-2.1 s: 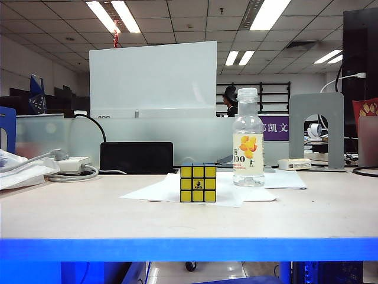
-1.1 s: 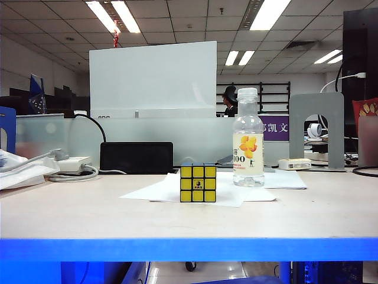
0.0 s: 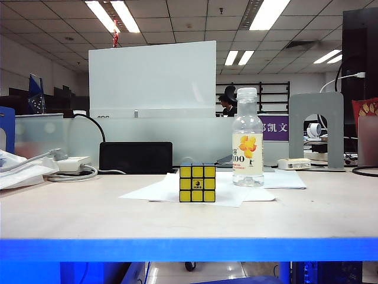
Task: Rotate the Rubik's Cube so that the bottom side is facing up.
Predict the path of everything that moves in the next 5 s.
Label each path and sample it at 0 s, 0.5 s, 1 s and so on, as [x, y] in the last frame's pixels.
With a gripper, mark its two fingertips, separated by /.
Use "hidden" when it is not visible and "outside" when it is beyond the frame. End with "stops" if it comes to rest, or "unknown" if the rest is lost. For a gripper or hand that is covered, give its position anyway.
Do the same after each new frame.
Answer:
robot's left gripper: outside [13, 55]/[47, 17] [155, 63]/[190, 38] [183, 94]/[222, 77] [184, 130]/[229, 112] [191, 136]/[235, 125] [182, 147]/[228, 133] [179, 157]/[226, 145] [175, 171]/[222, 160] [179, 177]/[225, 167] [175, 193]/[221, 186]

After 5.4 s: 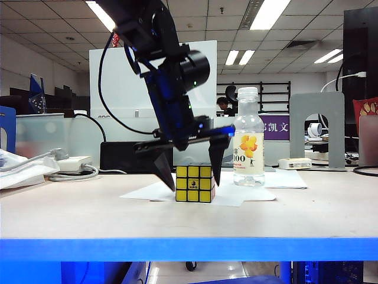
Rubik's cube: [196, 183] [207, 153] [236, 82] [259, 25] hidden hidden hidden hidden hidden hidden hidden
robot's left gripper: [176, 190]/[220, 185] [194, 191]/[222, 186] [272, 127]/[287, 98] [266, 7]/outside outside outside outside outside stops

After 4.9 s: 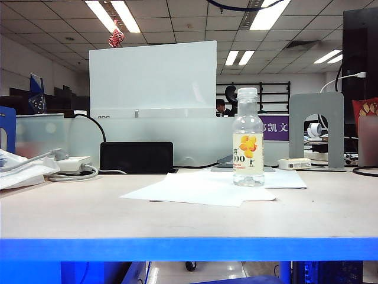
Rubik's cube: hidden hidden hidden hidden hidden [307, 0] [275, 17] [247, 37] [240, 71] [238, 104] [221, 142]
robot's left gripper: outside outside outside outside outside outside outside outside outside [112, 16]/[114, 16] outside
robot's right gripper: outside outside outside outside outside outside [257, 5]/[284, 22] [231, 49]/[259, 62] [225, 84]/[252, 95] [224, 102]/[252, 112] [202, 147]/[232, 155]

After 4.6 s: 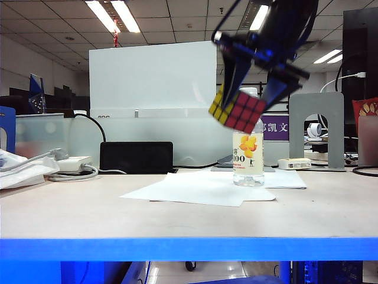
Rubik's cube: [237, 107] [218, 150] [227, 166] [227, 181] [223, 184] stops
robot's left gripper: [119, 2]/[120, 2] outside outside outside outside outside outside outside outside outside outside
robot's right gripper: [223, 108]/[251, 118] [201, 153]/[231, 159] [214, 171]/[244, 173] [215, 184]/[245, 185] [214, 205]/[250, 204] [197, 191]/[238, 192] [178, 81]/[215, 91] outside outside outside outside

